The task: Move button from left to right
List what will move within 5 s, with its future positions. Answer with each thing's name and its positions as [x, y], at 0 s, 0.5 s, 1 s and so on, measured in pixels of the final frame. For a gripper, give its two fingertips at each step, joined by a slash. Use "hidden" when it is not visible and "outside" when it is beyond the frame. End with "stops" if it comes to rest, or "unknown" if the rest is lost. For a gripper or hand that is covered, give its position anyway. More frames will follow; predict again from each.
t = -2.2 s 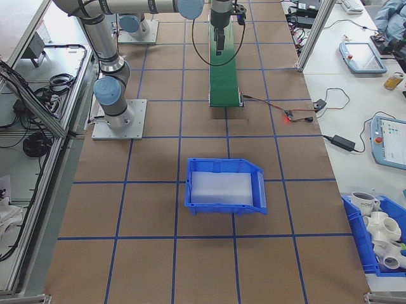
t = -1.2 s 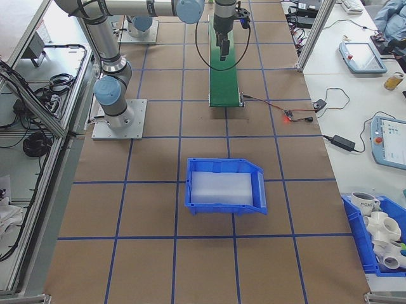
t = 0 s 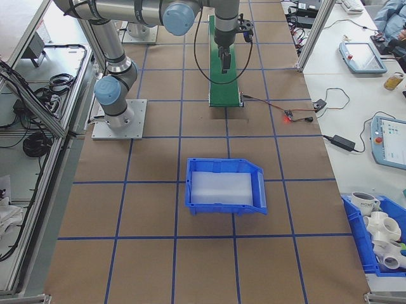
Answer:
robot's left gripper: outside outside [212, 1]/[212, 1] [212, 0]/[212, 0] outside outside [231, 4]/[231, 4] [225, 13]/[225, 14] [222, 10]/[224, 17] [217, 5]/[218, 12] outside/[213, 1]
robot's right gripper: [221, 55]/[223, 70] [219, 38]/[220, 52] [223, 55]/[229, 69] [222, 59]/[228, 74] [219, 35]/[222, 50] [220, 35]/[222, 49] [226, 57]/[229, 71] [229, 77]/[233, 90] [229, 80]/[233, 93] [231, 71]/[232, 86] [232, 70]/[231, 85]

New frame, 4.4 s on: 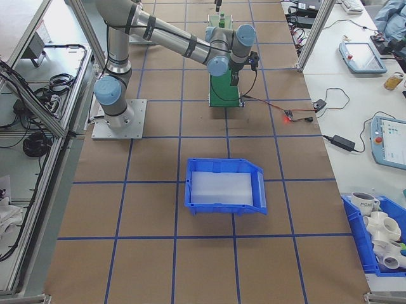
robot's left gripper: [218, 6]/[219, 13] outside/[213, 3] outside stops
robot's right gripper: [231, 72]/[232, 86] [232, 70]/[231, 85] [231, 69]/[231, 84] [231, 69]/[231, 84] [231, 69]/[231, 84] [231, 69]/[231, 84] [226, 70]/[226, 85] [225, 70]/[224, 85] [232, 70]/[232, 85] [235, 70]/[235, 85] [234, 66]/[232, 81]

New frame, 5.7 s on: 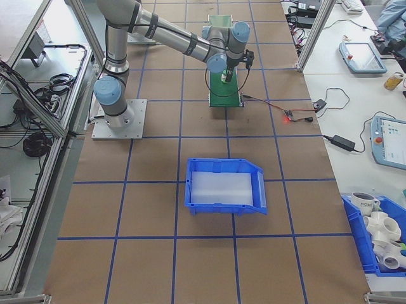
green push button: [225, 77] [227, 82] [228, 91] [230, 115] [231, 139] [231, 156] [229, 170] [226, 184] stops
robot's right gripper: [229, 70]/[227, 81] [226, 85]/[226, 85] [235, 87]/[235, 87] [247, 98]/[247, 98] [239, 132]/[239, 132] [231, 170]/[231, 170] [227, 182]/[229, 187] [224, 175]/[231, 193] [224, 168]/[232, 186] [217, 129]/[223, 147] [224, 66]/[229, 79]

